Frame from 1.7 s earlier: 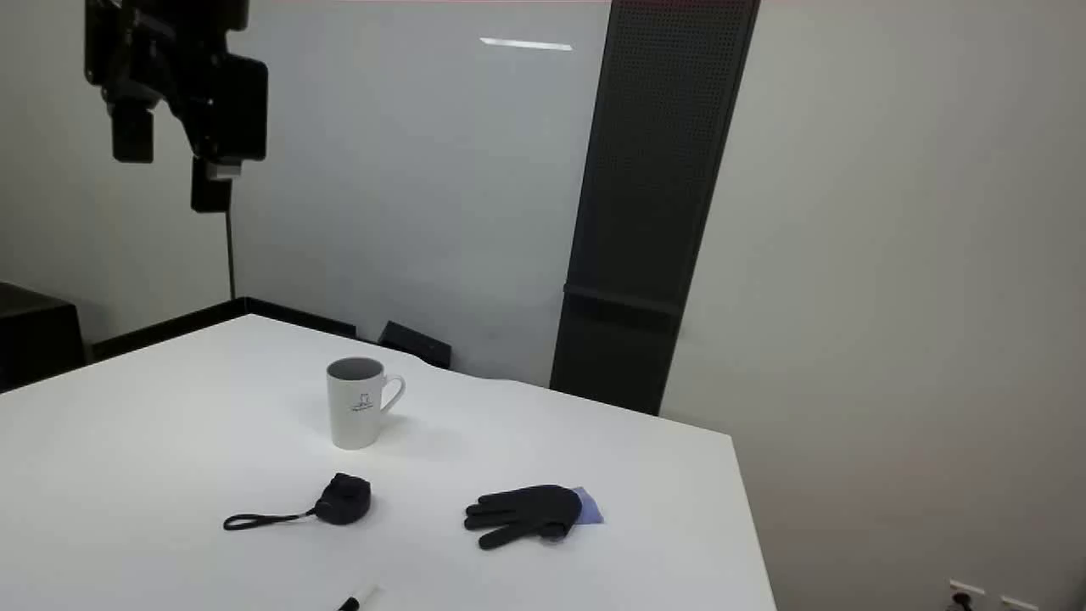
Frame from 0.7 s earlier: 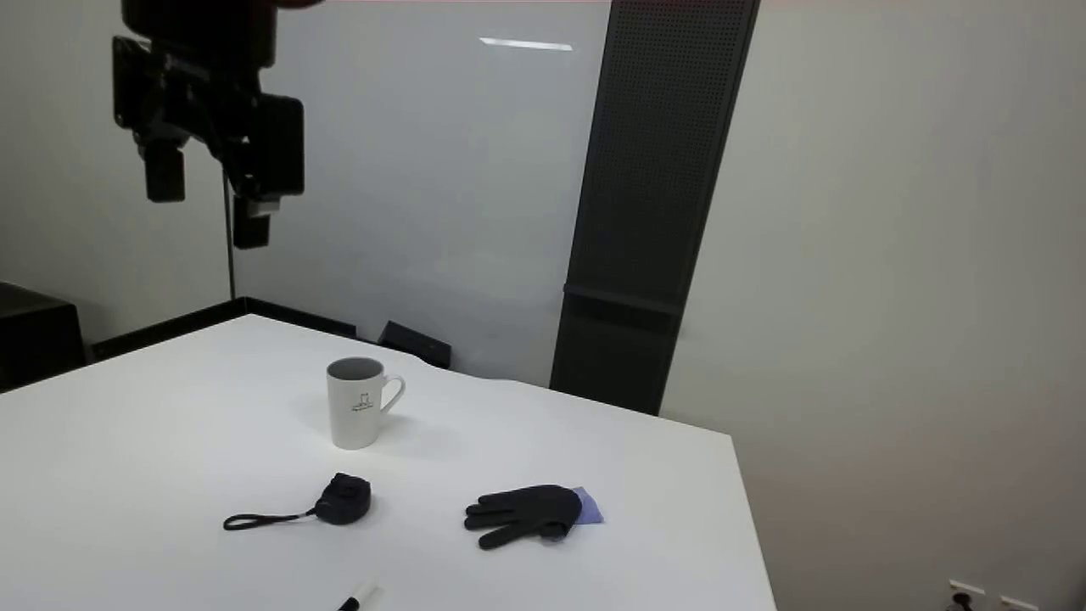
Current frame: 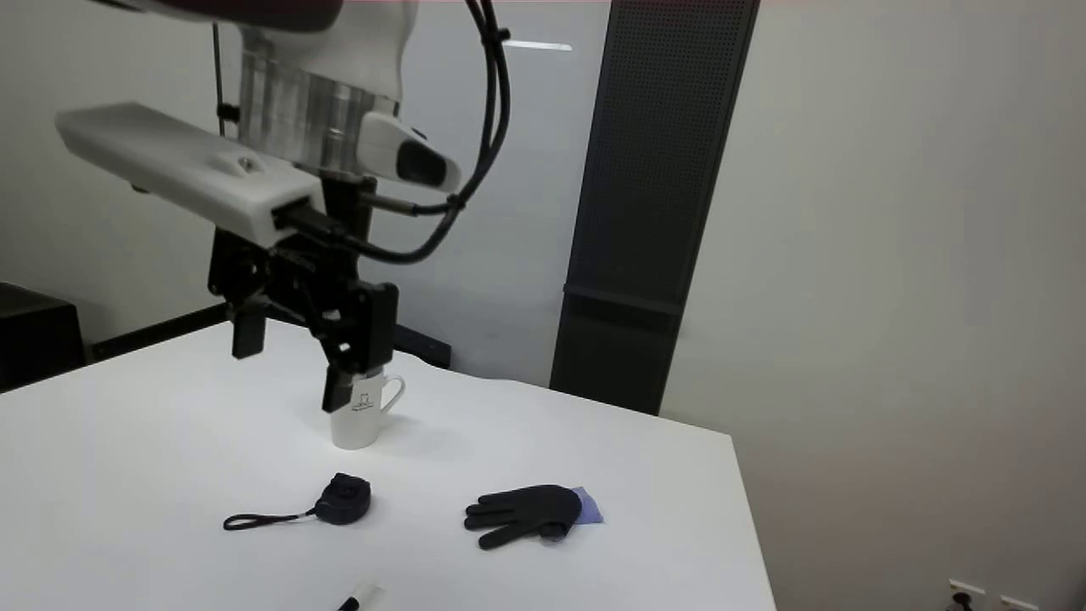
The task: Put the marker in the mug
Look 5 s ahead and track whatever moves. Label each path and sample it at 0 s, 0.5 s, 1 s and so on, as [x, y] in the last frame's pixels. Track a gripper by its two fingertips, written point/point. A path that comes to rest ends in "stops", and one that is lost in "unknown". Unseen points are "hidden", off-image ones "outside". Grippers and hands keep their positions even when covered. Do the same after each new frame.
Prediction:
gripper: [335, 402]/[253, 356] [371, 534]/[279, 497] [388, 549]/[302, 520] [387, 552]/[301, 523] [385, 568]/[296, 542] outside/[283, 588] outside outside outside outside outside

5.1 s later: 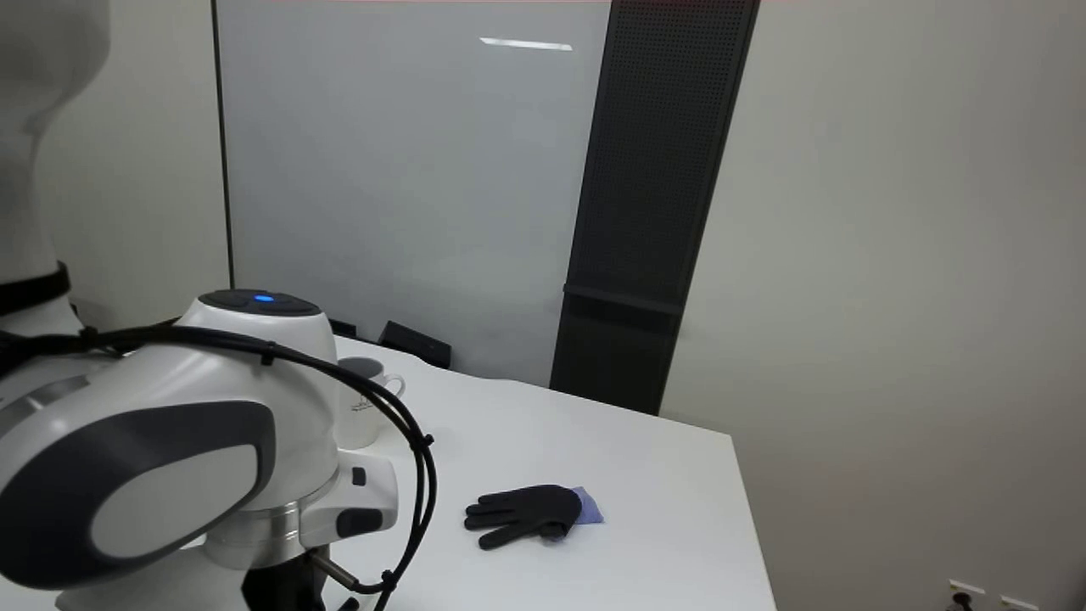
white marker with black band: [322, 609] [322, 609] [354, 609] [388, 609] [414, 535] [424, 453] [400, 416] [374, 382] [355, 350] [342, 322] [334, 311]
gripper: outside outside outside outside [379, 562]/[368, 542] [393, 473]/[385, 455] [371, 400]/[368, 385] [343, 379]/[346, 367] [322, 344]/[326, 333] [315, 313]/[320, 304] [307, 299]/[312, 290]

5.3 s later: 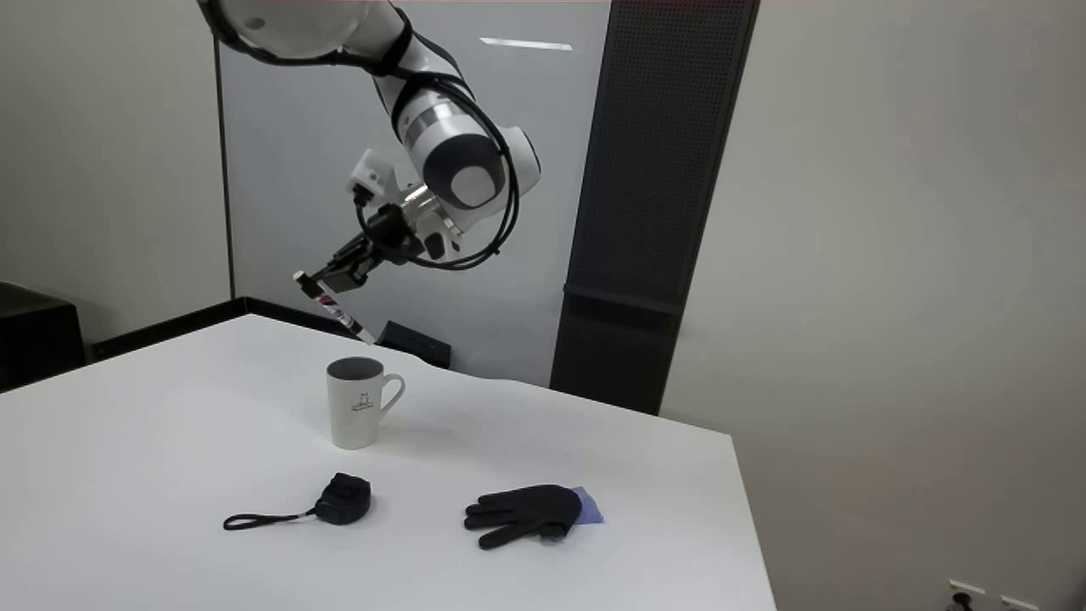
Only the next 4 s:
white marker with black band: [334, 309] [333, 309] [333, 310] [334, 312] [336, 319] [337, 327] [342, 337] [349, 349] [354, 382]
gripper: [308, 298]/[313, 289] [307, 299]/[312, 290] [307, 299]/[312, 290] [308, 301]/[313, 292] [311, 307]/[316, 297] [311, 315]/[317, 306] [322, 323]/[329, 315] [331, 337]/[338, 329] [333, 342]/[345, 330]

